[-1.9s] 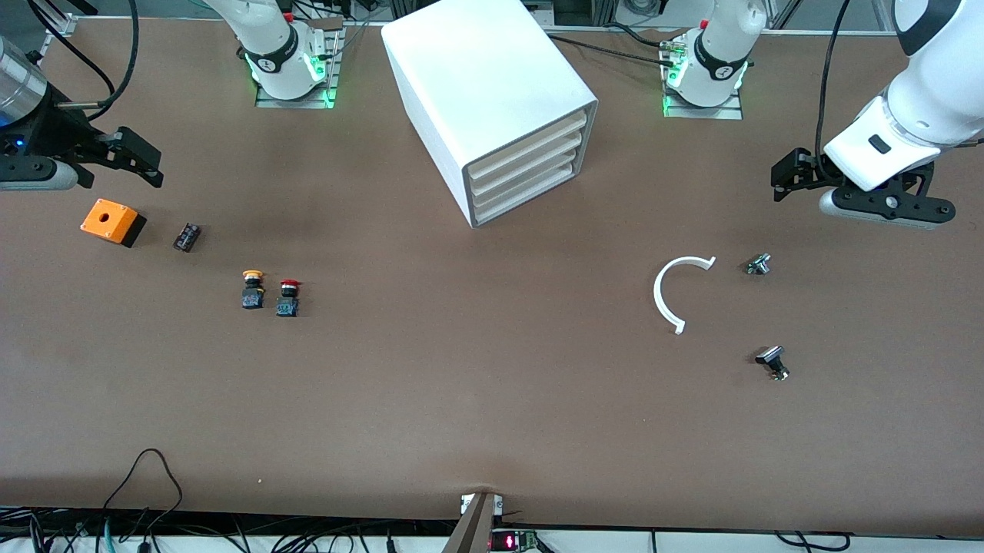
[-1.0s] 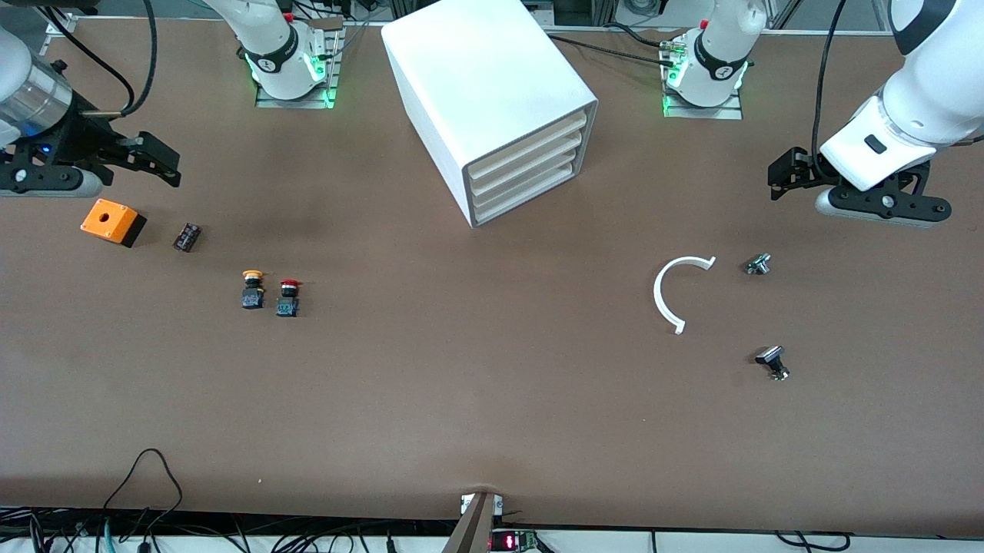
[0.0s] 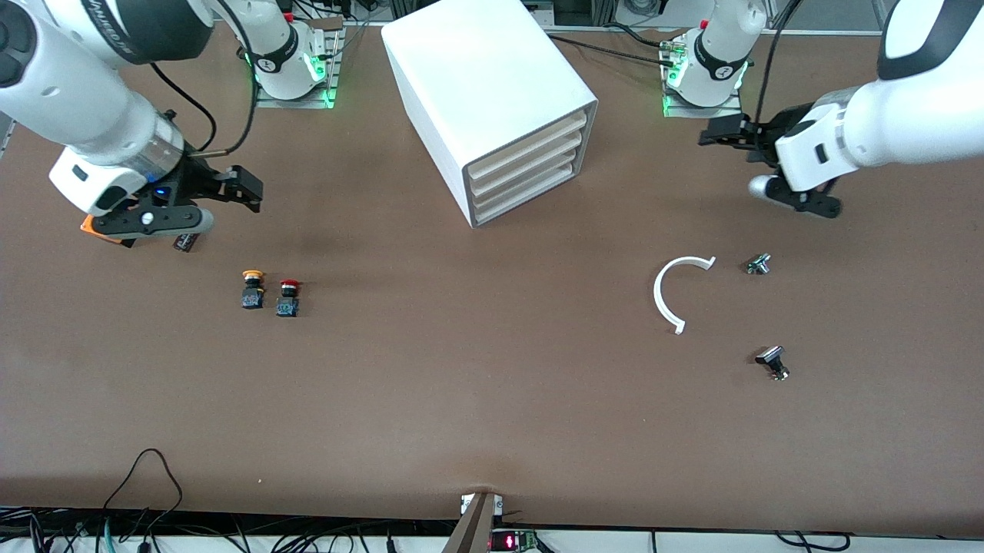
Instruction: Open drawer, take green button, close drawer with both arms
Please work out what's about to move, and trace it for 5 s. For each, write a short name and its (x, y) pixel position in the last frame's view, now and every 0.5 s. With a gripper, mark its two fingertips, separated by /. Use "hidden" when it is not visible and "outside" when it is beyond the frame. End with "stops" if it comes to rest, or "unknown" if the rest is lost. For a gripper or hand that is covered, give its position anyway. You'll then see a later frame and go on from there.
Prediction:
white bottom drawer: (500, 161) (500, 161) (500, 161) (500, 161) (500, 161) (500, 161) (500, 162) (506, 168) (530, 196) (538, 206) (538, 206)
robot's left gripper: (702, 140)/(746, 156) (631, 150)/(654, 173) (577, 172)/(590, 200) (562, 170)/(573, 198) (557, 166)/(564, 188) (551, 157)/(556, 175) (551, 163)/(553, 167) (559, 177)/(560, 181) (586, 215)/(588, 219) (593, 222)/(599, 235) (611, 228)/(629, 249)
robot's right gripper: (197, 212)/(254, 208) (242, 237)/(297, 239) (292, 247)/(346, 255) (347, 244)/(397, 257) (398, 220)/(447, 236) (433, 206)/(481, 223) (451, 210)/(498, 227) (466, 218)/(514, 234) (501, 232)/(548, 244) (532, 216)/(577, 226) (541, 204)/(583, 213)

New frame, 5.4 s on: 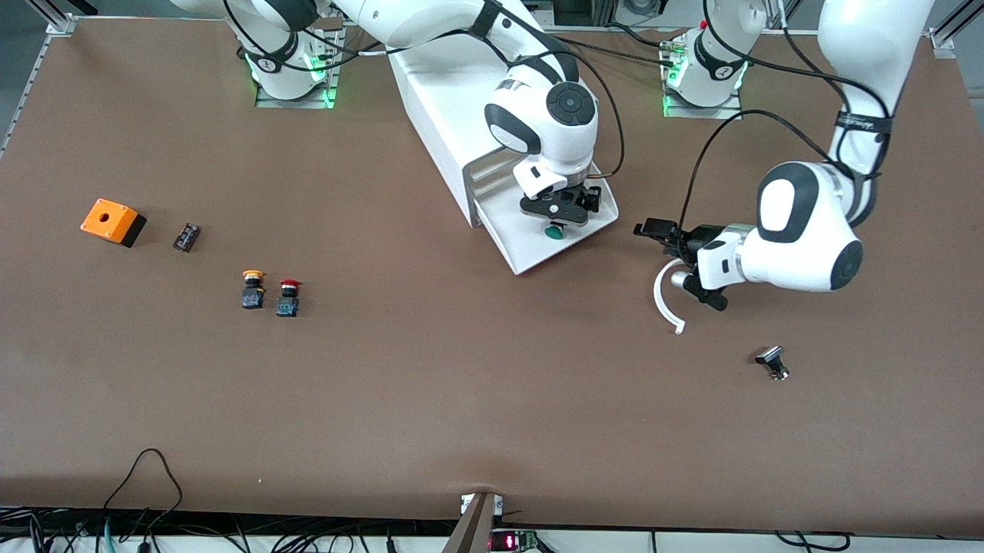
white bottom drawer: (538, 206) (538, 206) (538, 206) (538, 206) (538, 206) (532, 199) (518, 182) (503, 165) stops
green push button: (557, 224) (557, 224) (550, 232) (504, 270) (447, 309) hidden hidden (324, 320) stops
robot's left gripper: (635, 230)/(662, 249) (657, 246)/(699, 251) (656, 263)/(701, 264) (647, 267)/(690, 265) (585, 271)/(624, 262) (553, 251)/(590, 240) (531, 220)/(568, 212) (520, 205)/(557, 197) (512, 196)/(548, 188) (515, 205)/(552, 195) (574, 236)/(618, 225)
robot's right gripper: (540, 205)/(580, 214) (547, 210)/(574, 215) (549, 215)/(567, 219) (502, 257)/(523, 258) (394, 306)/(416, 302) (313, 325)/(333, 321) (317, 316)/(335, 312) (303, 316)/(334, 311) (257, 321)/(304, 314) (199, 289)/(253, 283) (152, 246)/(212, 241)

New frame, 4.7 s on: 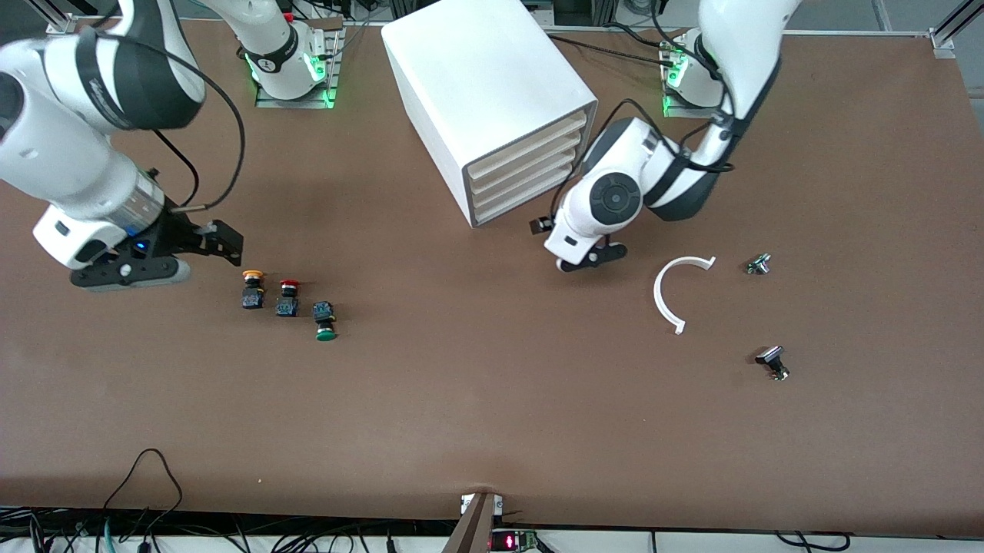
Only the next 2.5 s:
robot's left gripper: (541, 225)/(580, 214) (615, 233)/(664, 226) (724, 230)/(781, 239) (823, 224)/(885, 236) (812, 217)/(873, 223) (804, 208)/(865, 215)
robot's right gripper: (179, 268)/(235, 262) (140, 227)/(201, 222) (132, 210)/(193, 210) (115, 196)/(177, 198) (97, 181)/(159, 184) (95, 180)/(158, 184)

